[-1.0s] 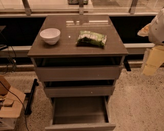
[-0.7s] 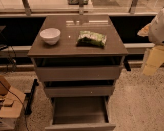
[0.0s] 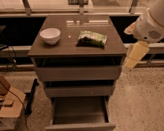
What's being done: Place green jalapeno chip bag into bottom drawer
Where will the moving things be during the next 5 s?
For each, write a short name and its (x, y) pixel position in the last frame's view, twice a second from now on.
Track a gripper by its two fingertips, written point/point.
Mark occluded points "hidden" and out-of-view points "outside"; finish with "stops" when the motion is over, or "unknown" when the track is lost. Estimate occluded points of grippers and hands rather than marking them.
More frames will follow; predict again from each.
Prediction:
green jalapeno chip bag: (91, 39) (91, 39) (91, 39) (91, 39) (91, 39) (91, 39) (91, 39) (92, 40) (92, 41) (92, 41) (90, 42)
robot gripper: (125, 70)/(125, 32) (121, 64)/(120, 30) (117, 58)/(115, 27) (109, 57)/(108, 28) (100, 56)/(102, 28) (92, 51)/(95, 26) (89, 49)/(93, 26) (91, 48)/(94, 29) (94, 47)/(95, 36) (95, 43)/(96, 35) (94, 44)/(95, 35)

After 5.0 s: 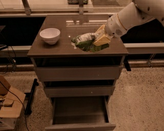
green jalapeno chip bag: (90, 42) (89, 59) (86, 75) (85, 77) (85, 83) (87, 90) (87, 96) (88, 100) (90, 102) (93, 105) (94, 107)
robot gripper: (94, 44)/(95, 35) (93, 60)/(94, 52) (89, 76)/(90, 68) (88, 77)/(90, 70) (88, 83)/(90, 77) (90, 91)/(91, 84) (90, 96)/(92, 90) (91, 101)/(93, 96) (93, 103)/(95, 99) (95, 106)/(97, 103) (96, 108)/(98, 104)

